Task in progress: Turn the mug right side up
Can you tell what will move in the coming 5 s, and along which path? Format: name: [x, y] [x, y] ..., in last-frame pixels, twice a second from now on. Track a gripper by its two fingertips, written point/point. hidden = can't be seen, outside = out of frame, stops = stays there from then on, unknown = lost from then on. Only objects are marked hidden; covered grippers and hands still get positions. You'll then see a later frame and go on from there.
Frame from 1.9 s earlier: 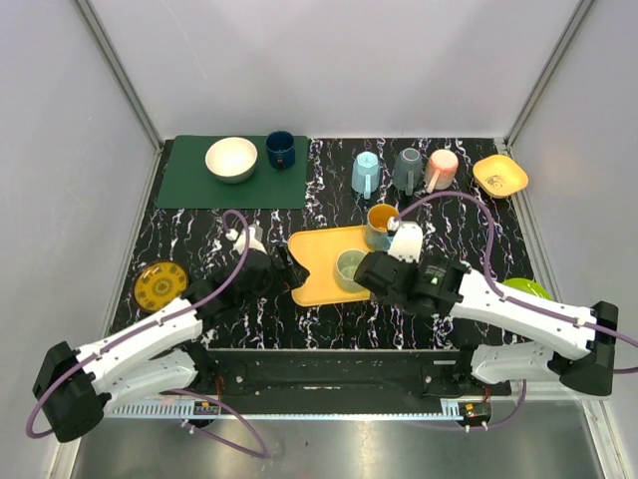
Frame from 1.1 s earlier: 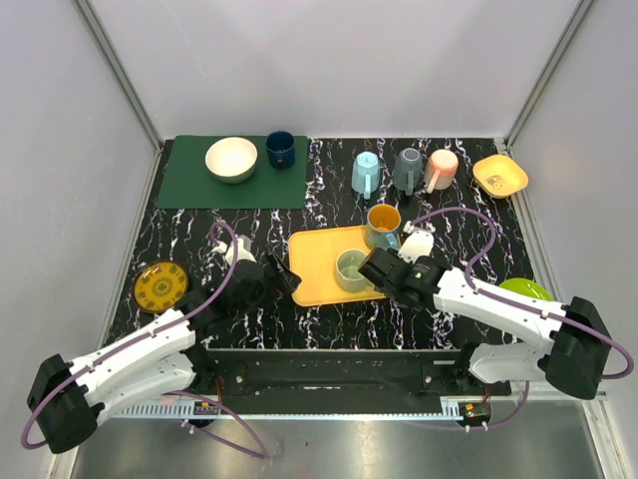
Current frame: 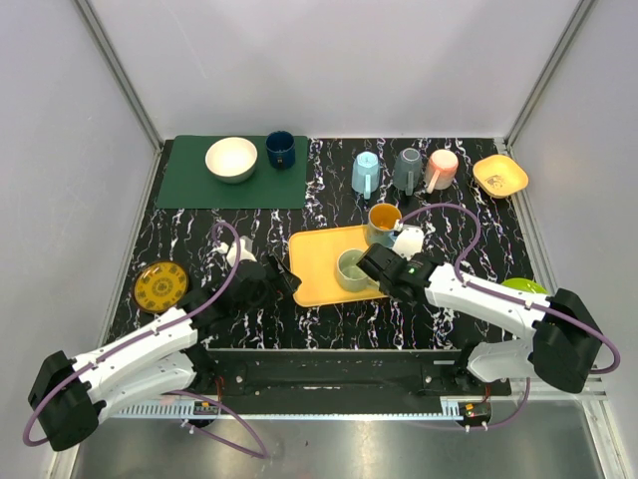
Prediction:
white footed mug: hidden hidden [390, 273] [362, 252] [331, 234] [326, 231] [326, 239] [321, 251] [311, 251] [310, 246] [311, 243]
robot's left gripper: [272, 292]/[299, 280] [272, 293]/[299, 281] [274, 286]/[301, 275] [320, 265]/[325, 260] [342, 261]/[342, 260] [336, 256]/[332, 258] [321, 268]/[319, 269] [290, 278]/[287, 279] [278, 291]/[289, 286] [267, 290]/[283, 285] [268, 292]/[284, 287]
robot's right gripper: [393, 282]/[397, 283] [404, 278]/[409, 279] [401, 269]/[406, 270] [366, 234]/[369, 235] [338, 220]/[342, 221] [345, 215]/[348, 216] [347, 231]/[350, 231] [335, 240]/[339, 240] [319, 241]/[323, 241] [314, 232]/[317, 232] [319, 239]/[323, 238]

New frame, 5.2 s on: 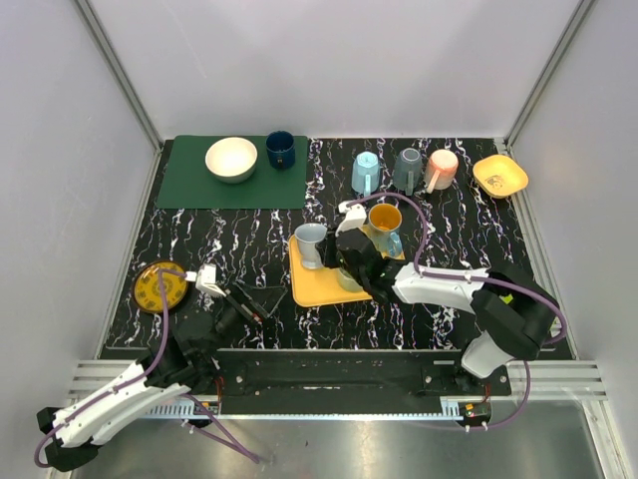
white footed mug: [311, 244] [310, 248] [311, 249] [311, 249] [310, 249] [309, 249] [308, 248] [306, 240] [300, 212] [294, 183] [300, 181]
robot's left gripper: [269, 292]/[285, 287] [270, 293]/[285, 288] [270, 293]/[285, 288] [271, 293]/[286, 288] [270, 293]/[286, 288] [270, 293]/[286, 288] [271, 294]/[286, 288] [269, 293]/[285, 287] [269, 277]/[282, 274] [272, 218]/[279, 219] [309, 206]/[312, 208]
robot's right gripper: [319, 245]/[323, 244] [321, 258]/[330, 257] [319, 260]/[332, 257] [317, 262]/[331, 257] [318, 263]/[329, 257] [316, 262]/[329, 254] [320, 258]/[324, 255] [323, 255]/[323, 255] [328, 217]/[328, 217] [312, 201]/[312, 201] [318, 204]/[318, 204]

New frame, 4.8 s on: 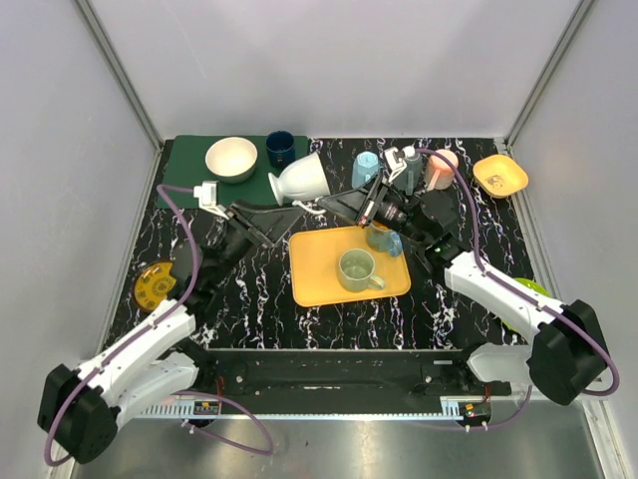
white footed mug: [301, 181] [298, 183] [302, 181] [307, 180] [305, 177] [299, 165] [304, 161] [318, 171] [330, 177] [336, 176] [335, 175]
robot's left gripper: [299, 204]/[302, 207] [312, 206]/[313, 208] [314, 204]/[315, 204] [317, 204]/[317, 204] [320, 206]/[320, 206] [305, 195]/[305, 195] [303, 186]/[305, 186] [314, 173]/[316, 173] [322, 187]/[324, 187] [326, 191]/[328, 192] [305, 190]/[322, 194]
robot's right gripper: [319, 202]/[319, 202] [317, 206]/[317, 206] [319, 206]/[319, 206] [323, 206]/[323, 206] [327, 209]/[328, 208] [332, 224]/[342, 221] [396, 206]/[415, 206] [404, 212]/[424, 211] [405, 211]/[426, 211] [404, 214]/[425, 213] [397, 218]/[421, 218]

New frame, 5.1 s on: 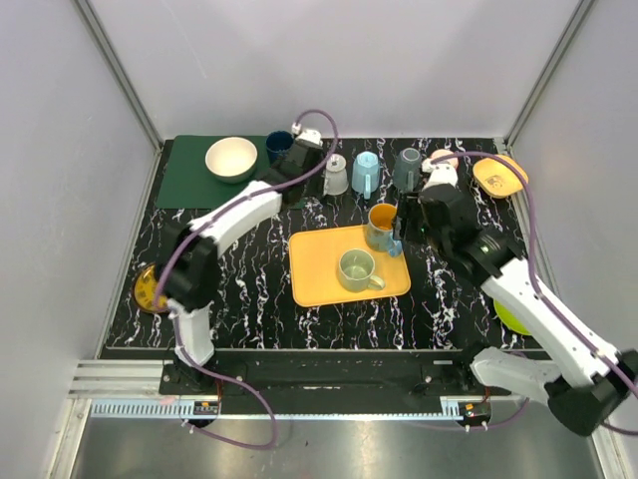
blue butterfly mug with orange interior: [384, 228] [384, 228] [384, 228] [383, 227] [383, 226] [389, 222] [374, 190] [339, 178] [327, 174] [329, 171] [333, 172]
robot's left gripper: [295, 183]/[315, 185] [266, 216]/[296, 214] [261, 232]/[289, 233] [266, 238]/[293, 239] [268, 240]/[295, 241] [267, 240]/[294, 240] [270, 234]/[288, 232] [309, 216]/[310, 222] [335, 199]/[332, 206] [351, 203]/[349, 205] [349, 205]/[348, 206]
robot's right gripper: [394, 222]/[418, 221] [377, 235]/[401, 230] [384, 239]/[406, 234] [387, 237]/[397, 235] [388, 239]/[391, 238] [396, 234]/[399, 234] [381, 202]/[384, 202] [349, 195]/[350, 196] stops

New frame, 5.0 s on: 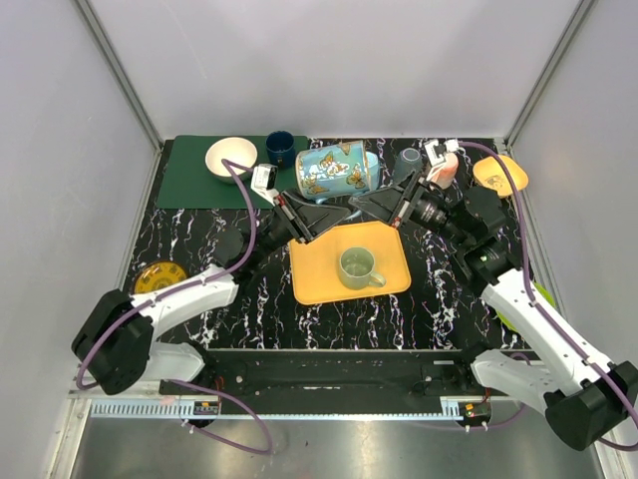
blue butterfly mug with orange interior: [333, 172] [309, 181] [269, 207] [262, 219] stops
robot's left gripper: [349, 206]/[348, 207] [322, 209]/[323, 211] [272, 240]/[277, 240] [259, 235]/[263, 235] [264, 235]/[269, 235] [256, 237]/[273, 233] [238, 226]/[259, 220] [245, 248]/[265, 244] stops
robot's right gripper: [351, 199]/[352, 199] [358, 208]/[367, 204] [380, 216]/[401, 218] [378, 226]/[399, 229] [376, 228]/[399, 230] [374, 234]/[400, 236] [366, 267]/[394, 260] [367, 283]/[391, 272] [367, 279]/[375, 275] [365, 274]/[369, 272] [371, 265]/[375, 263]

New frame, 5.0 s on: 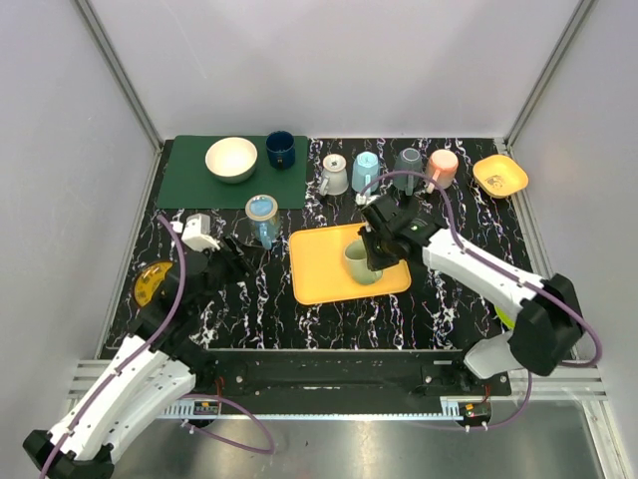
light green mug: [363, 261] [358, 254] [364, 261] [363, 257] [365, 259] [366, 257] [360, 248] [343, 231] [325, 213] [321, 211] [328, 211]
robot's left gripper: [244, 252]/[263, 248] [259, 253]/[274, 249] [263, 260]/[277, 256] [264, 261]/[278, 257] [265, 261]/[279, 257] [264, 261]/[278, 257] [264, 261]/[278, 257] [291, 266]/[297, 266] [323, 237]/[319, 243] [334, 232]/[332, 234] [339, 234]/[338, 235]
robot's right gripper: [371, 265]/[375, 264] [367, 255]/[371, 254] [372, 264]/[376, 264] [370, 272]/[379, 270] [364, 273]/[384, 269] [373, 273]/[377, 271] [375, 265]/[379, 264] [355, 242]/[357, 242] [330, 234]/[331, 235] [331, 236]/[332, 236] [337, 235]/[338, 235]

